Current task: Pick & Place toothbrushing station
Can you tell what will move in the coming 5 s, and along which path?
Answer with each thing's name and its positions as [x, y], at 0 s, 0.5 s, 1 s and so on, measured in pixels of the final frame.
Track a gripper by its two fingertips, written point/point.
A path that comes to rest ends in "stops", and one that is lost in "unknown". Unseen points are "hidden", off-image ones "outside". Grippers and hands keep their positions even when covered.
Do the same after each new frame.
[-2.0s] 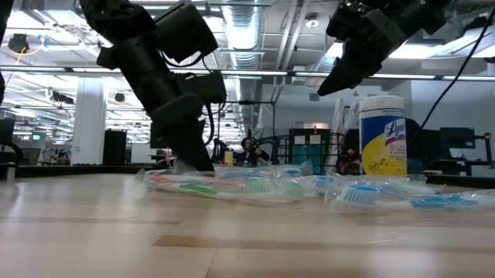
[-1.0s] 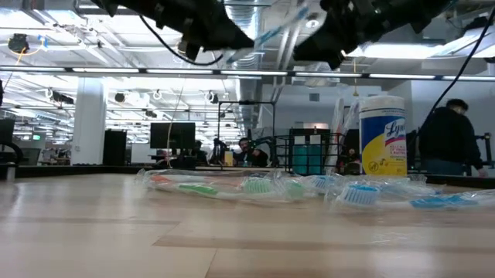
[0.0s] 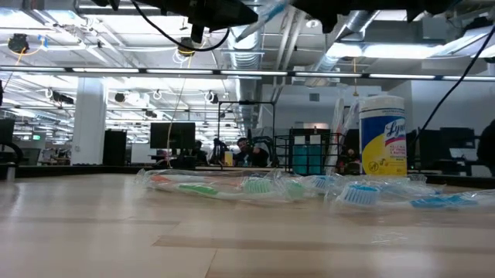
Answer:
wrapped blue toothbrush: [275, 11] [279, 11] [272, 2] [268, 0] [286, 16] [303, 32] [321, 48] [332, 71] [343, 95] [337, 113] [331, 124]
robot's left gripper: [257, 18]/[257, 18] [258, 14]/[258, 13] outside outside outside outside outside outside outside [258, 2]/outside [258, 3]/outside
robot's right gripper: outside outside outside outside outside outside [325, 40]/[325, 40] [339, 71]/[339, 71] [341, 87]/[341, 87] [334, 105]/[334, 106] [326, 116]/[327, 117]

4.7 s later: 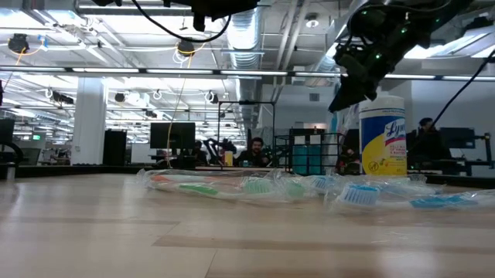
wrapped blue toothbrush: [335, 120] [331, 122] [329, 124] [327, 127] stops
wrapped orange toothbrush: [215, 180] [215, 180] [215, 180] [215, 180] [215, 180] [215, 180] [215, 180] [215, 180] [215, 181] [217, 179] [238, 153]
robot's left gripper: [258, 3]/outside [258, 3]/outside [258, 3]/outside [258, 6]/[261, 1] [241, 65]/[242, 60] [225, 138]/[224, 134] [218, 154]/[219, 151] [213, 162]/[214, 158] [206, 184]/[207, 183] [207, 183]/[207, 183] [225, 152]/[225, 152]
robot's right gripper: [329, 112]/[330, 112] [326, 111]/[327, 112] [324, 105]/[329, 109] [328, 82]/[332, 87] [333, 69]/[333, 77] [337, 65]/[335, 75] [337, 72]/[337, 80] stops

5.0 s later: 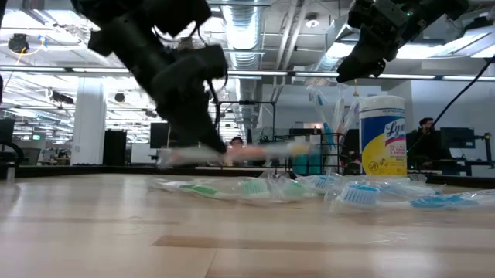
wrapped orange toothbrush: [238, 153] [256, 74] [266, 16] [271, 2] [284, 3] [288, 4] [287, 5] [286, 6] [303, 28] [317, 52] [331, 77]
robot's left gripper: [225, 152]/[225, 152] [250, 57]/[250, 57] [262, 9]/[263, 9] outside [281, 3]/[281, 2] [284, 4]/[284, 4] [283, 5]/[284, 4] [280, 5]/outside [279, 0]/outside stops
robot's right gripper: [338, 73]/[338, 80] [328, 60]/[329, 69] [313, 5]/[310, 18] outside outside outside outside outside [319, 5]/[319, 5] [331, 40]/[331, 40] [339, 58]/[339, 58]

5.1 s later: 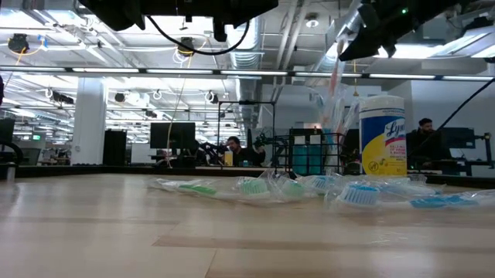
wrapped orange toothbrush: [334, 82] [337, 95] [336, 112] [337, 127] stops
robot's right gripper: [340, 59]/[340, 59] [341, 71]/[341, 71] [339, 86]/[339, 86] [340, 108]/[340, 108] [341, 110]/[341, 110] [341, 104]/[345, 108] [353, 99]/[356, 104] [385, 125]/[385, 131] [421, 155]/[416, 159] [423, 182]/[417, 183] [420, 190]/[420, 190]

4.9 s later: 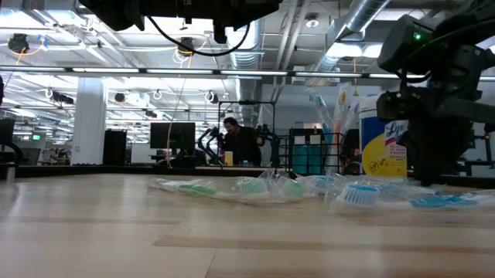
wrapped green toothbrush: [391, 186] [372, 165] [353, 145] [347, 130] [343, 116] [330, 93] [331, 89] [326, 84] [323, 83] [319, 84] [303, 86]
robot's left gripper: [280, 5]/outside [280, 7]/[283, 1] [282, 6]/outside [294, 20]/[296, 14] [308, 78]/[311, 75] [318, 66]/[322, 64] [323, 61]/[327, 59] [322, 61]/[329, 57] [322, 49]/[328, 46] [323, 51]/[323, 50] [311, 61]/[311, 60]
robot's right gripper: [420, 190]/[419, 190] [415, 168]/[415, 168] [384, 114]/[384, 114] [359, 75]/[359, 75] [352, 58]/[352, 58] [340, 40]/[340, 40] [336, 33]/[336, 33] [329, 24]/[329, 24] [327, 25]/[327, 25] [326, 25]/[326, 25] [333, 40]/[330, 46]

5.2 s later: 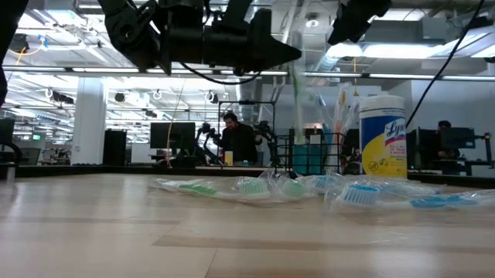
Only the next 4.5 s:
wrapped green toothbrush: [297, 86] [290, 85] [282, 84] [283, 90] [286, 98] [287, 114] [288, 125] [289, 130] stops
robot's left gripper: [300, 55]/[300, 55] [279, 53]/[280, 52] [281, 47]/[282, 47] [290, 66]/[290, 66] [286, 74]/[287, 73] [292, 97]/[292, 97] [293, 105]/[294, 105] [293, 113]/[295, 112] [290, 115]/[295, 114] [286, 101]/[292, 98]
robot's right gripper: [336, 35]/[332, 43] [337, 44]/[330, 52] [329, 64]/[323, 70] [321, 69]/[316, 74] [320, 69]/[315, 74] [315, 69]/[311, 74] [314, 68]/[310, 72] [314, 69]/[310, 74] [315, 70]/[310, 75] [318, 76]/[314, 80]

